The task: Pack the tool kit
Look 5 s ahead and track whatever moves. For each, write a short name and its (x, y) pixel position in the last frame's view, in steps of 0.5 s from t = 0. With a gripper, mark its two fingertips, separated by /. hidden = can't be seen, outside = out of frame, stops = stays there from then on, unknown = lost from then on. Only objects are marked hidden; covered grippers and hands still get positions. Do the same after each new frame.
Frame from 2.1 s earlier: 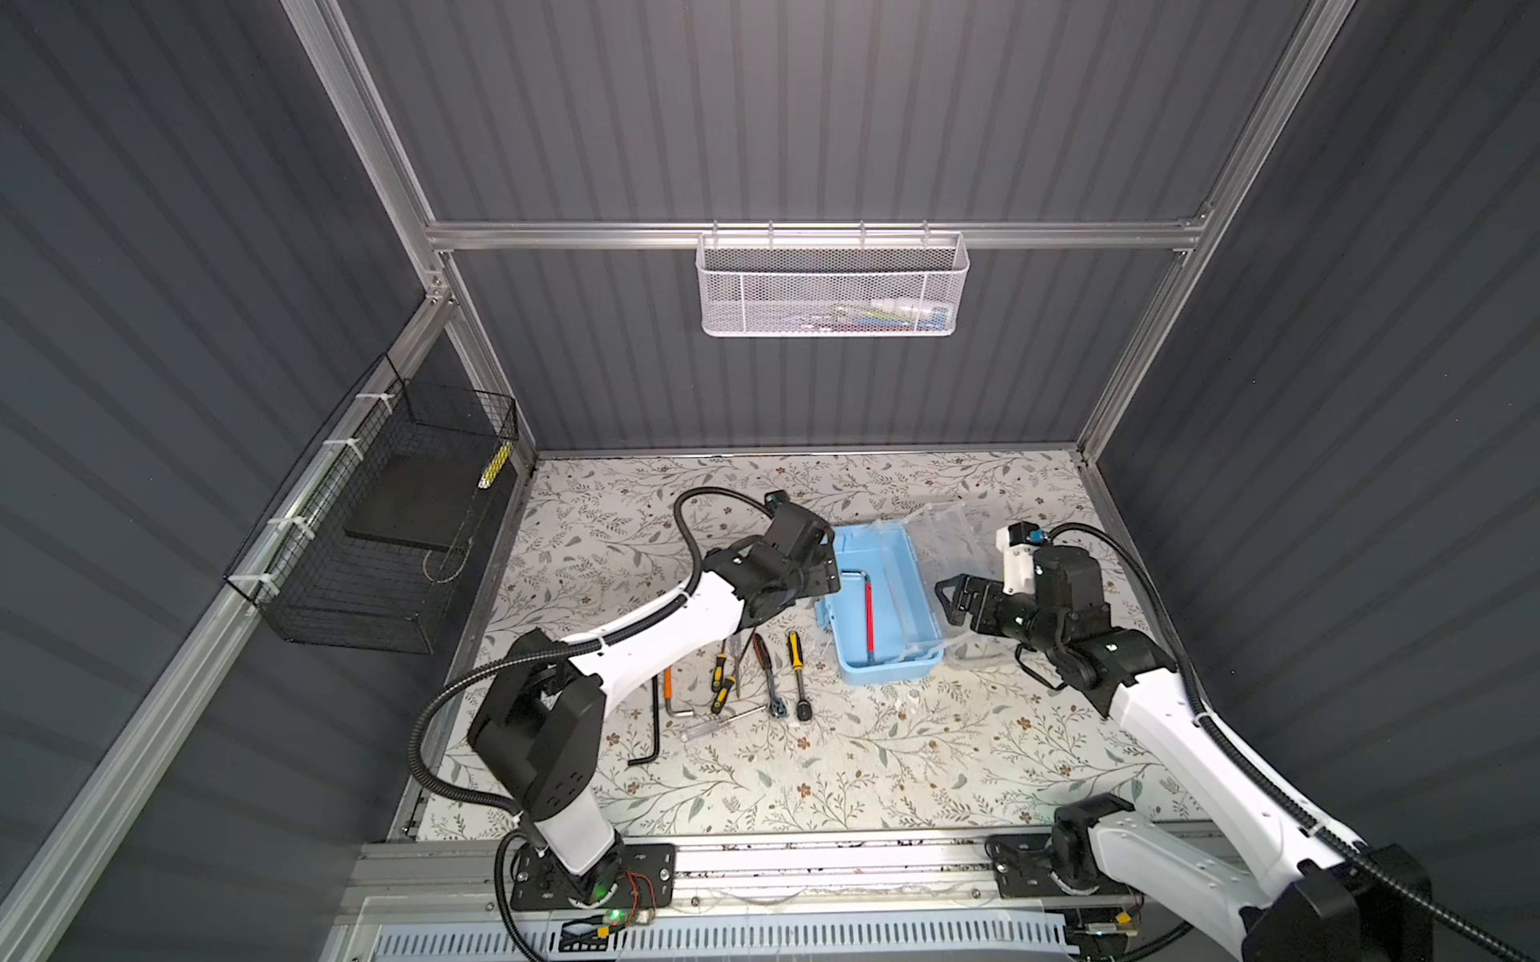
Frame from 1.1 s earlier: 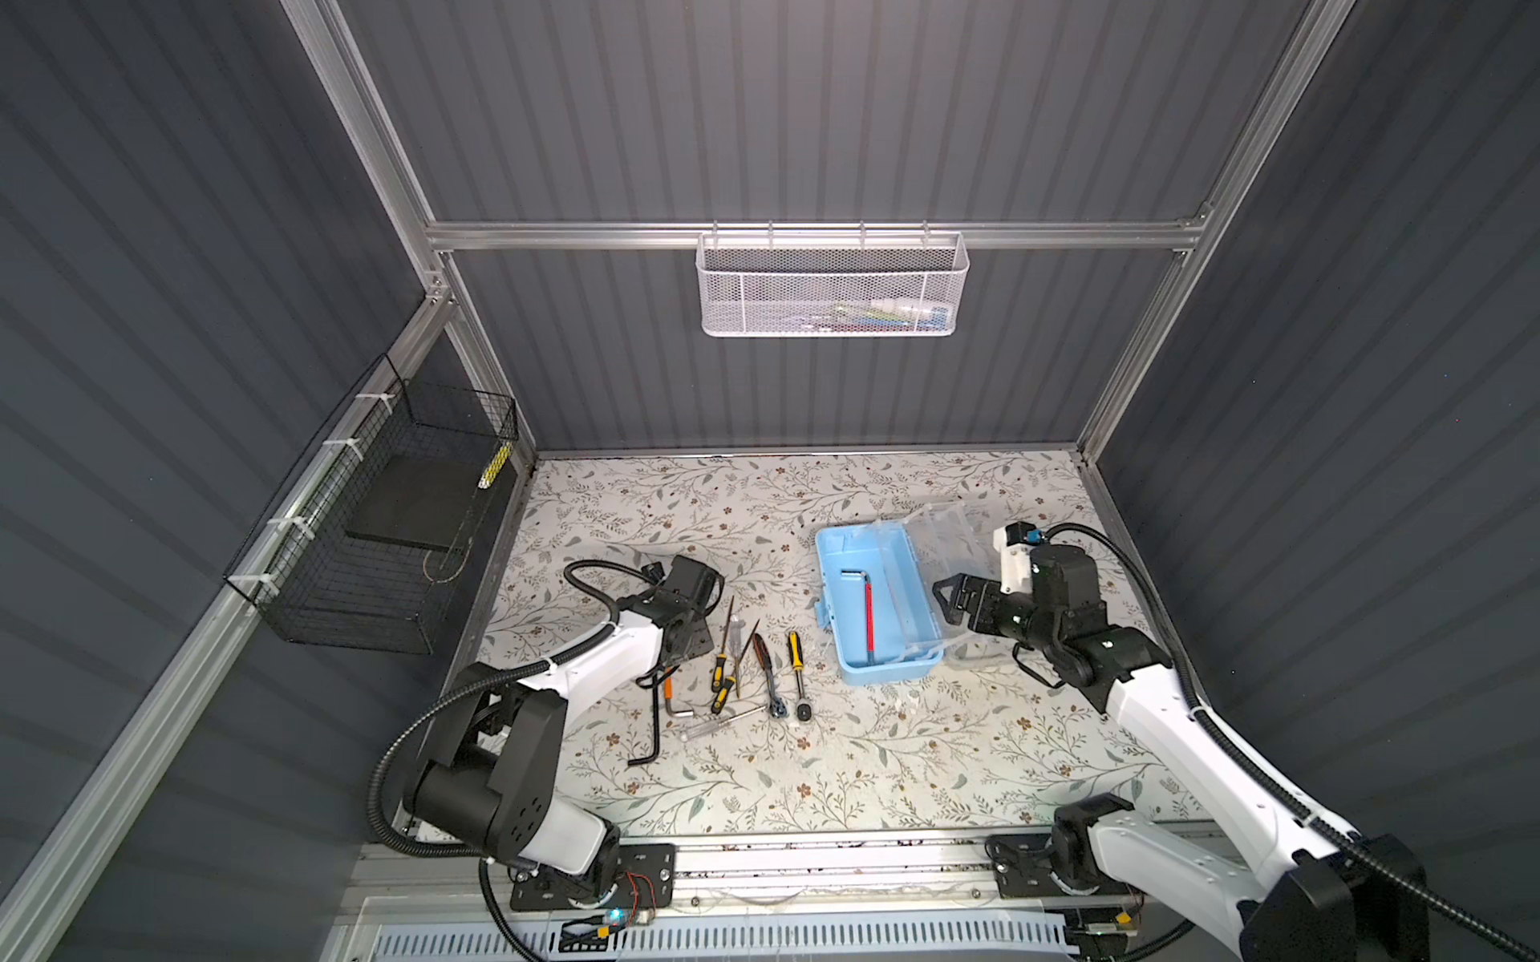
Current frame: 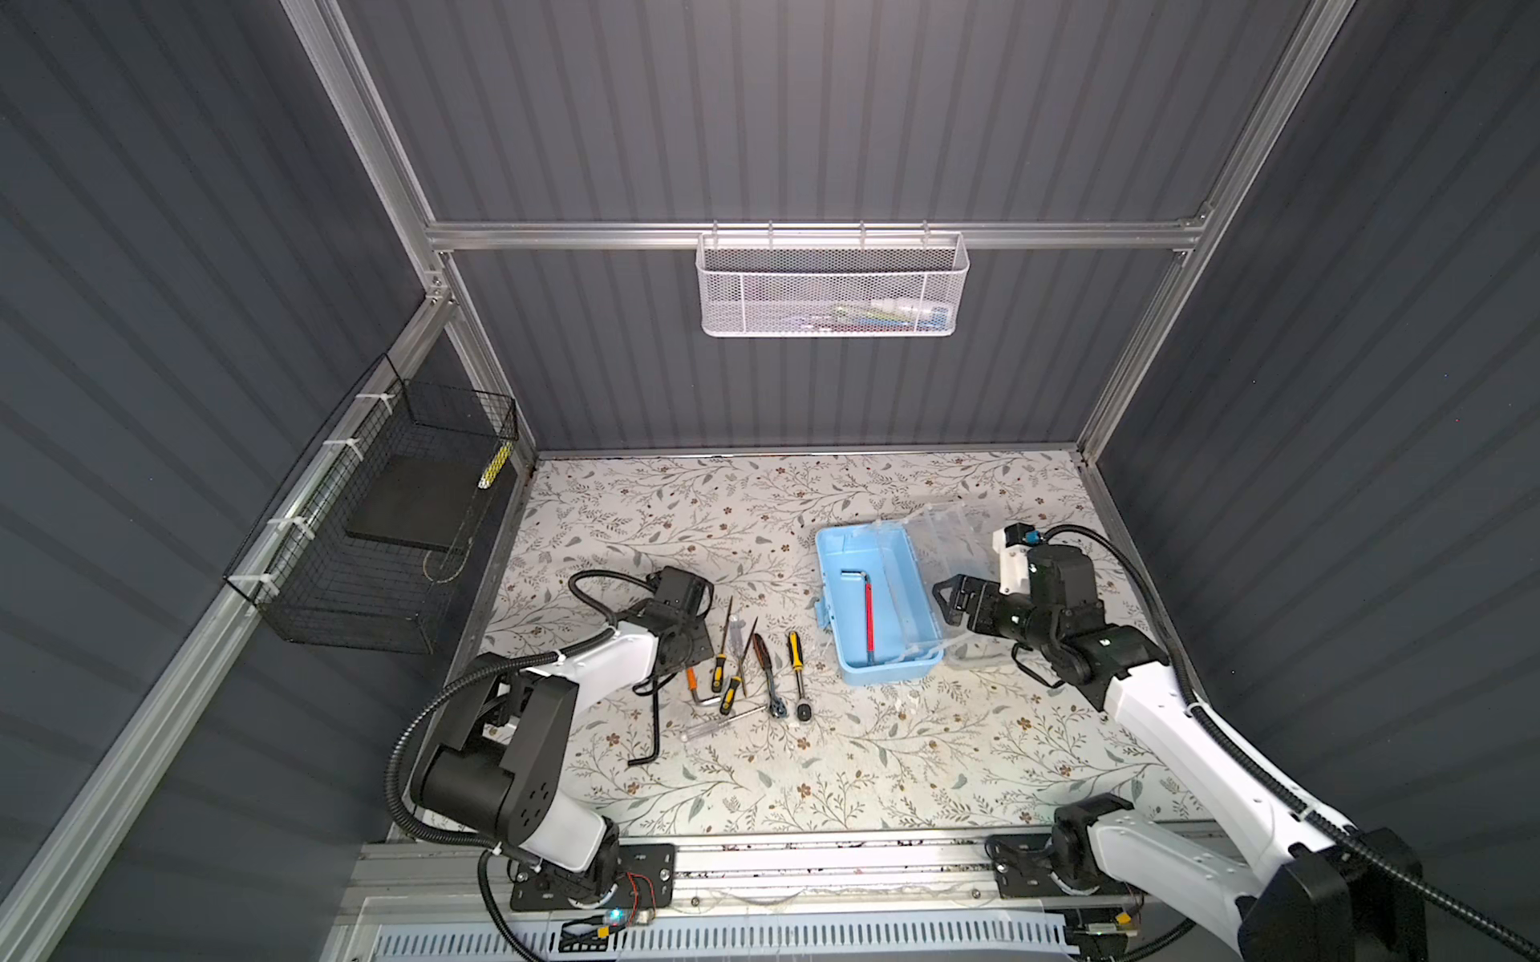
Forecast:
orange hex key: (688, 666) (693, 649) (767, 604) (825, 585) (857, 604) (856, 606) stops
robot's left gripper: (685, 651)/(690, 649) (687, 638)/(692, 637) (737, 592)/(742, 591) (844, 570)/(849, 569) (856, 589)/(861, 589) (855, 591)/(862, 590) (850, 587)/(871, 583) (766, 592)/(820, 582) (639, 679)/(691, 656) (641, 710)/(666, 697) (665, 688)/(669, 686)

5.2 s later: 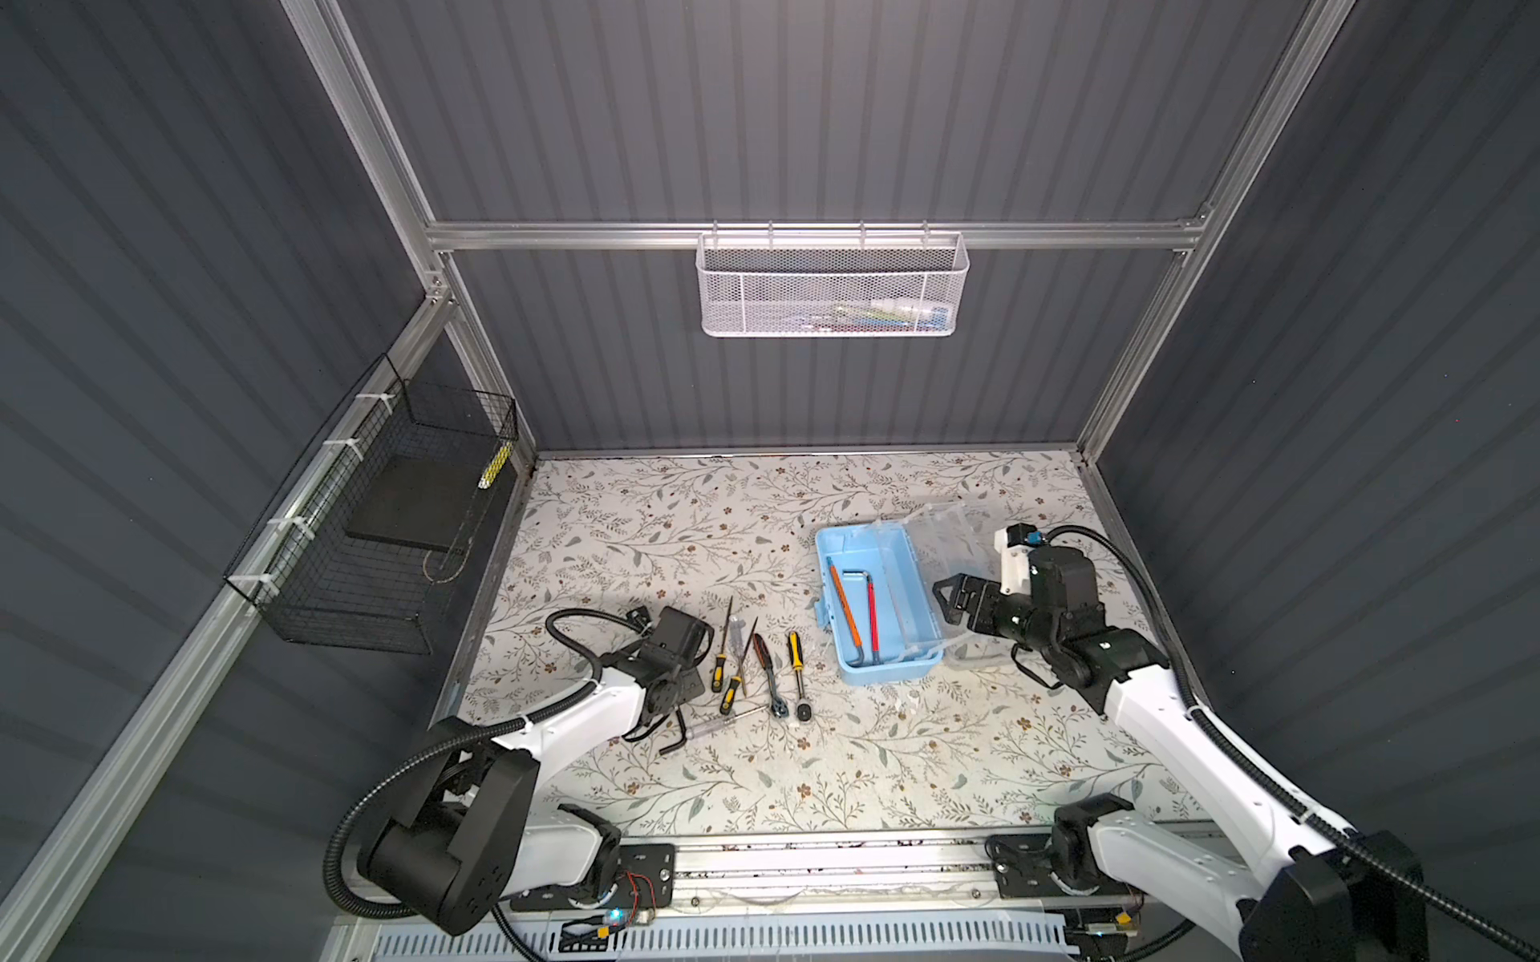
blue toolbox with clear lid: (914, 596) (914, 596) (914, 596) (914, 596) (914, 596) (915, 598) (920, 621) (922, 633) stops
black hex key: (674, 712) (674, 693) (717, 641) (820, 590) (855, 595) (862, 602) (863, 615) (868, 620) stops
robot's left gripper: (669, 686)/(673, 684) (663, 669)/(667, 667) (712, 611)/(715, 610) (833, 564)/(836, 564) (865, 574)/(868, 573) (867, 585)/(870, 584) (856, 594)/(886, 584) (838, 571)/(892, 556) (799, 595)/(845, 587) (813, 622)/(842, 620) (837, 628)/(865, 626)
robot's right gripper: (936, 585)/(982, 593) (936, 585)/(982, 594) (935, 585)/(981, 594) (939, 585)/(985, 594) (948, 585)/(998, 594) (952, 589)/(1002, 597) (953, 594)/(1002, 602) (947, 584)/(996, 592) (952, 591)/(1001, 600) (935, 579)/(981, 588) (926, 553)/(967, 560)

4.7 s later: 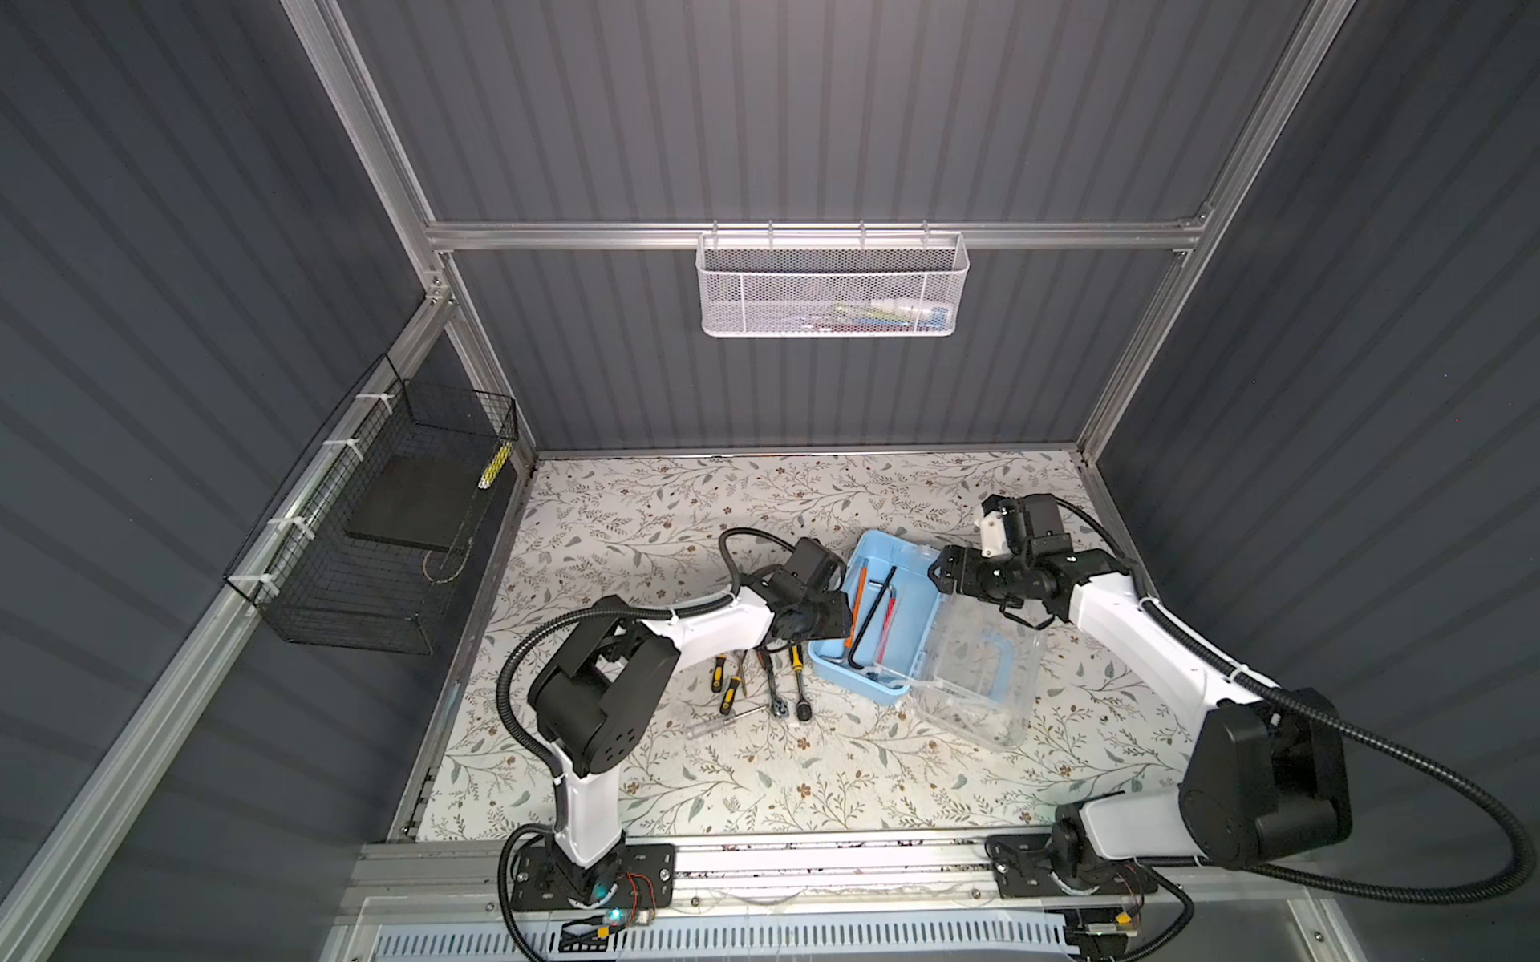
yellow-handled ratchet: (799, 676) (799, 676) (799, 676) (799, 676) (799, 676) (799, 676) (799, 676) (799, 676) (797, 668) (800, 641) (888, 596)
clear-handled screwdriver: (796, 695) (796, 695) (796, 695) (796, 695) (796, 695) (796, 695) (796, 695) (796, 695) (796, 695) (750, 712) (739, 717)
robot's left gripper: (824, 623)/(852, 621) (842, 633)/(870, 630) (839, 639)/(869, 635) (809, 615)/(856, 608) (703, 617)/(760, 600) (649, 628)/(705, 603) (643, 637)/(699, 612) (637, 636)/(695, 610) (634, 636)/(692, 611) (638, 637)/(696, 612) (665, 633)/(724, 616)
robot's right gripper: (930, 569)/(974, 577) (921, 546)/(962, 553) (907, 530)/(944, 537) (924, 519)/(969, 524) (892, 541)/(929, 542) (802, 660)/(824, 657) (787, 667)/(802, 665) (791, 674)/(800, 672) (790, 670)/(795, 669) (789, 640)/(793, 639) (880, 588)/(885, 587)

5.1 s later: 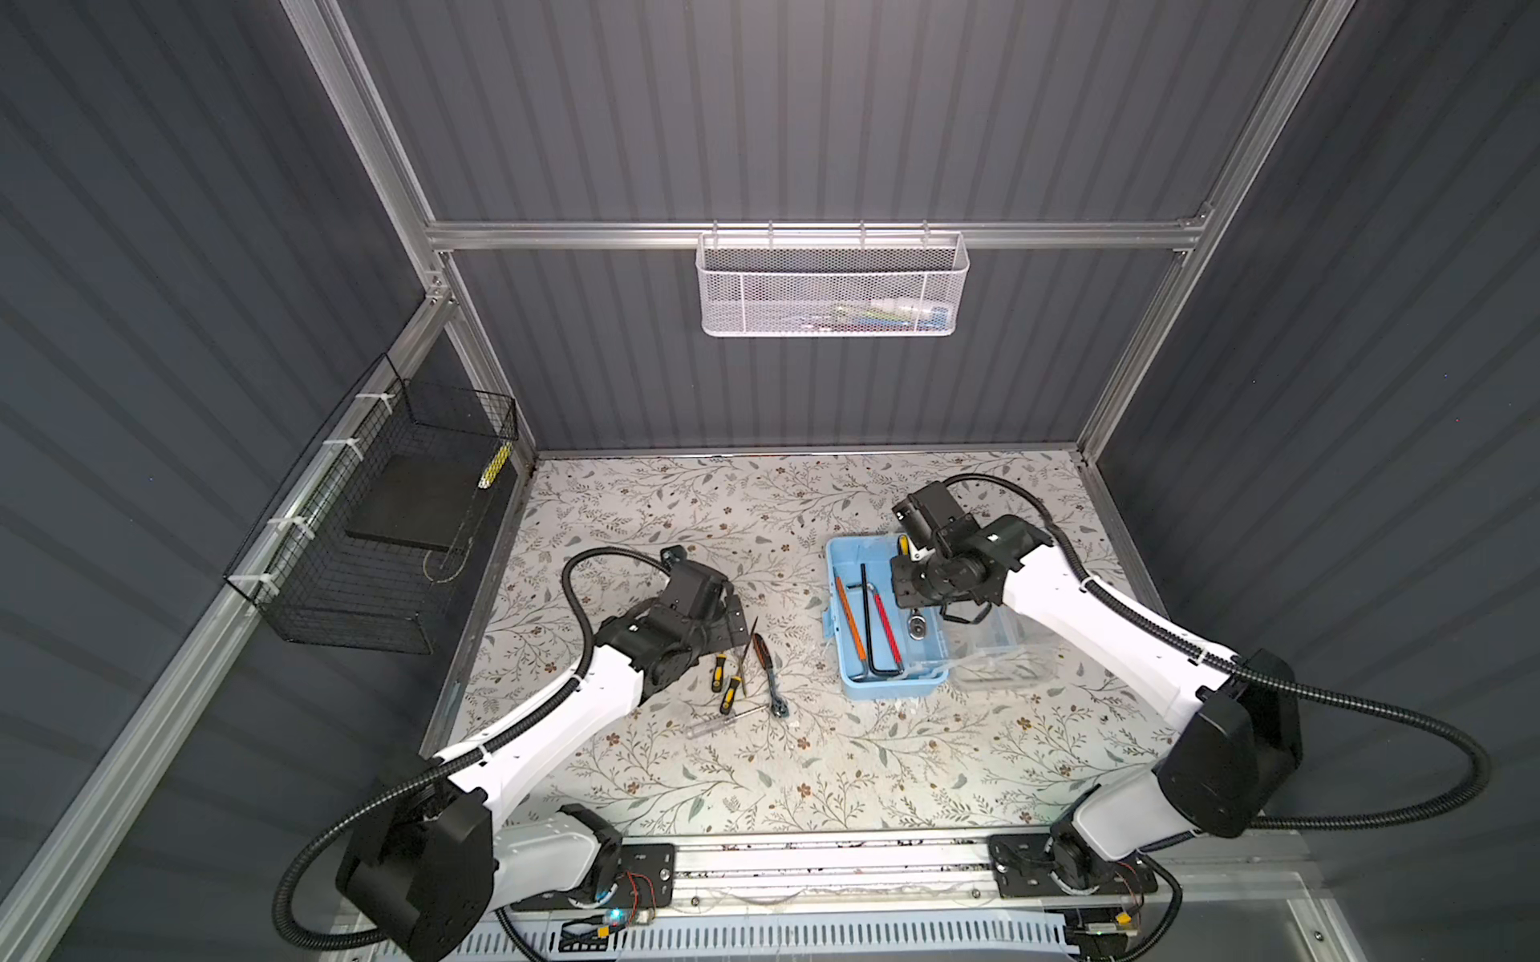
red and black ratchet: (768, 673) (768, 673) (768, 673) (768, 673) (772, 671) (780, 669) (793, 642) (806, 615) (799, 596) (796, 582) (806, 571)
clear-handled screwdriver: (739, 717) (739, 717) (739, 717) (739, 717) (739, 717) (739, 717) (758, 703) (777, 690) (780, 688) (780, 684) (793, 693)
robot's left gripper: (677, 629)/(737, 615) (721, 637)/(780, 635) (747, 665)/(787, 667) (761, 679)/(788, 680) (775, 675)/(785, 675) (787, 673)/(790, 673) (815, 609)/(819, 609) (826, 605)/(830, 605) (800, 599)/(803, 599) (793, 582)/(797, 582) (792, 573)/(795, 572)
robot's right gripper: (904, 585)/(909, 585) (928, 596)/(934, 595) (918, 595)/(931, 593) (911, 579)/(942, 576) (917, 576)/(949, 574) (921, 583)/(954, 581) (935, 576)/(969, 576) (947, 580)/(981, 582) (898, 596)/(930, 596) (818, 625)/(847, 625) (819, 613)/(851, 613)

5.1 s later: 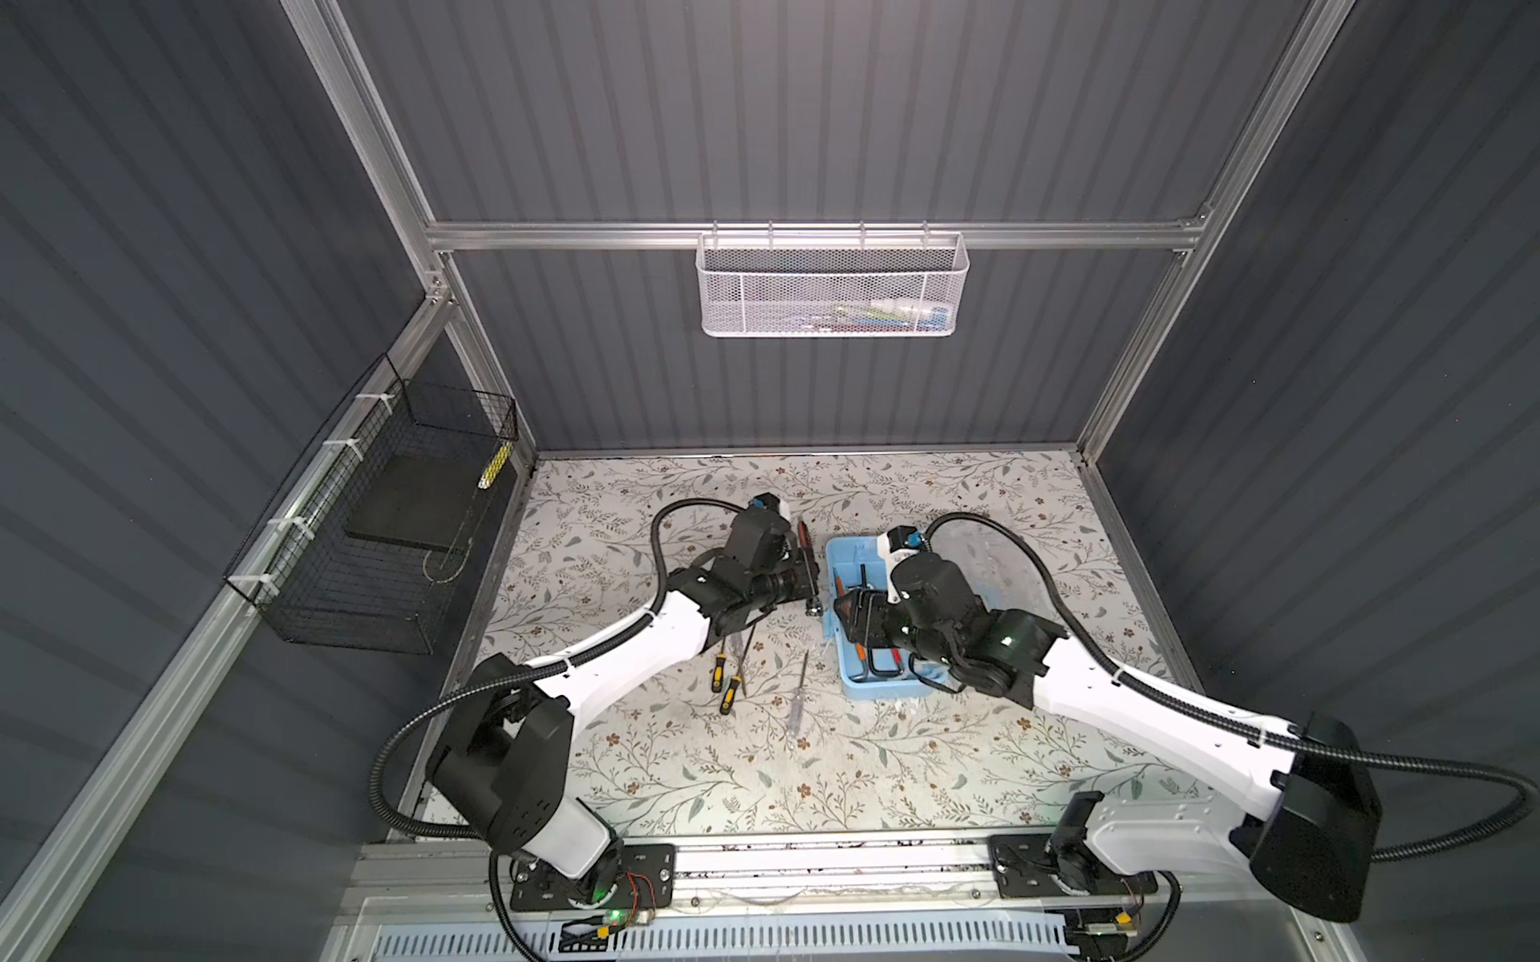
red and black ratchet: (808, 568) (900, 580) (914, 589) stops
clear-handled screwdriver: (796, 695) (796, 695) (796, 695) (796, 695) (796, 695) (796, 695) (796, 695) (796, 694) (792, 673) (845, 599) (945, 567)
robot's left gripper: (816, 570)/(819, 569) (916, 578)/(919, 577) (919, 590)/(922, 589) (904, 591)/(939, 585) (836, 582)/(896, 574) (703, 608)/(761, 591) (672, 623)/(731, 605) (671, 623)/(730, 605) (671, 625)/(731, 608) (679, 627)/(738, 614) (702, 621)/(760, 609)
robot's right gripper: (837, 601)/(870, 601) (928, 597)/(964, 602) (954, 607)/(992, 613) (958, 608)/(997, 615) (925, 614)/(962, 621) (810, 672)/(847, 674) (775, 696)/(804, 694) (779, 709)/(797, 707) (790, 685)/(797, 684) (810, 611)/(818, 609) (955, 581)/(963, 580)

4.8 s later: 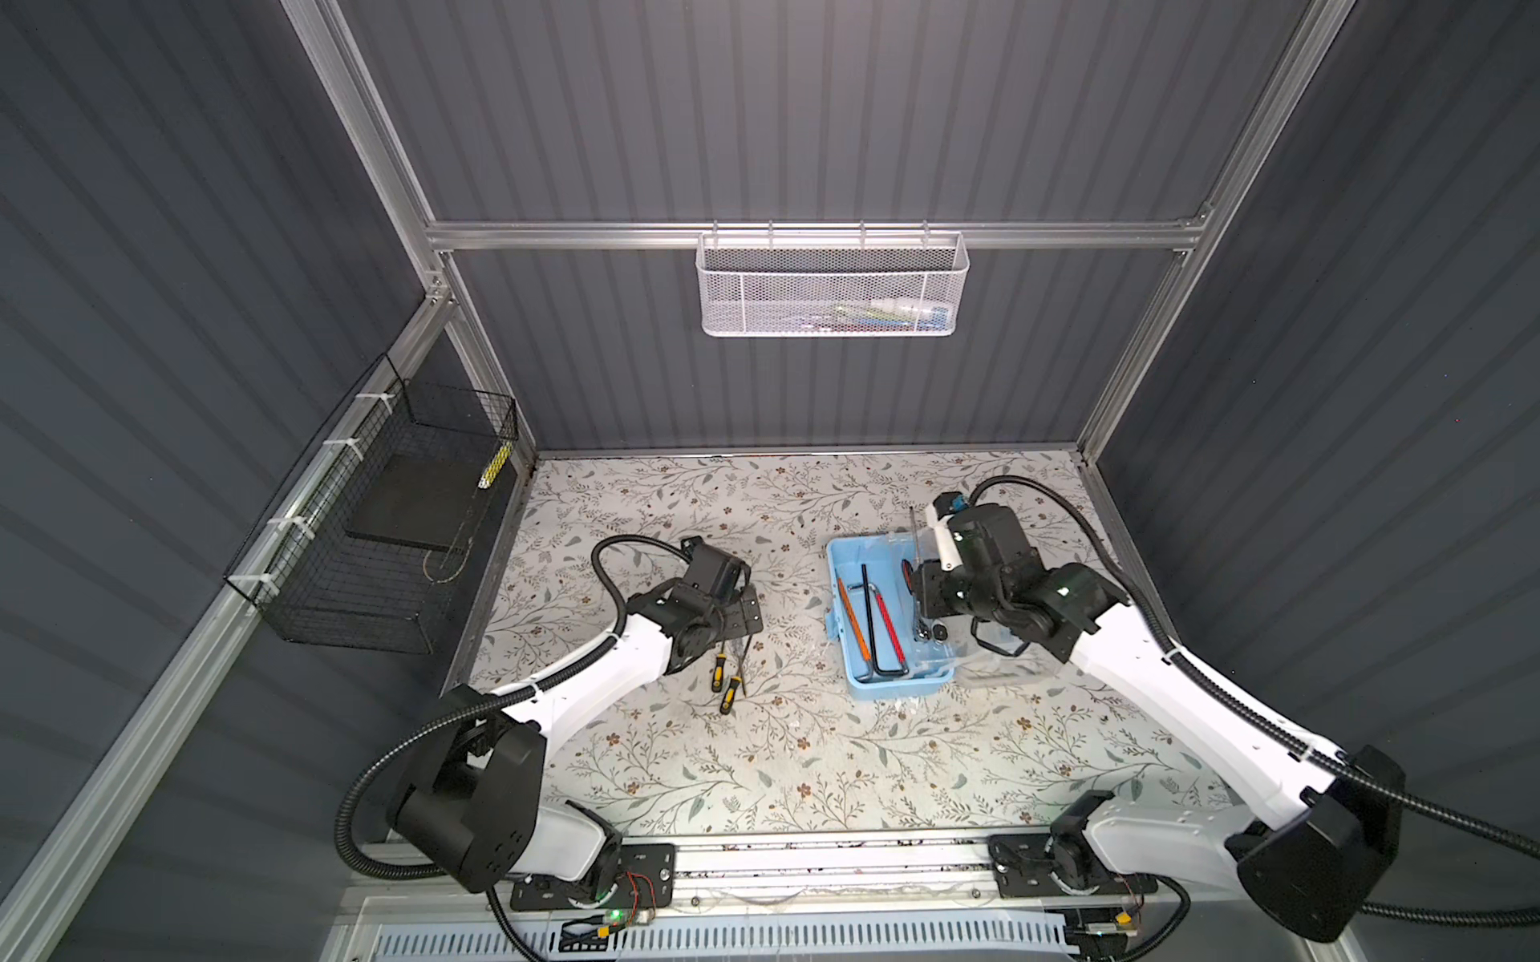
clear-handled screwdriver: (919, 558) (975, 577) stops
small thin screwdriver: (741, 664) (741, 664) (741, 664) (741, 664) (741, 664) (741, 664) (741, 664) (743, 662) (765, 636) (873, 552) (951, 557)
robot's left gripper: (692, 621)/(750, 608) (703, 622)/(762, 611) (706, 620)/(763, 610) (718, 614)/(762, 608) (727, 627)/(755, 623) (734, 638)/(751, 636) (735, 639)/(752, 638) (741, 638)/(750, 638) (756, 612)/(765, 611) (879, 525)/(887, 523) (955, 537)/(961, 534)
robot's right gripper: (912, 578)/(920, 577) (989, 588)/(997, 588) (986, 597)/(996, 596) (970, 587)/(1010, 587) (970, 582)/(1012, 583) (970, 582)/(1012, 583) (970, 583)/(1012, 584) (970, 582)/(1011, 584) (968, 581)/(1009, 583) (992, 569)/(1037, 576) (1025, 571)/(1070, 584)

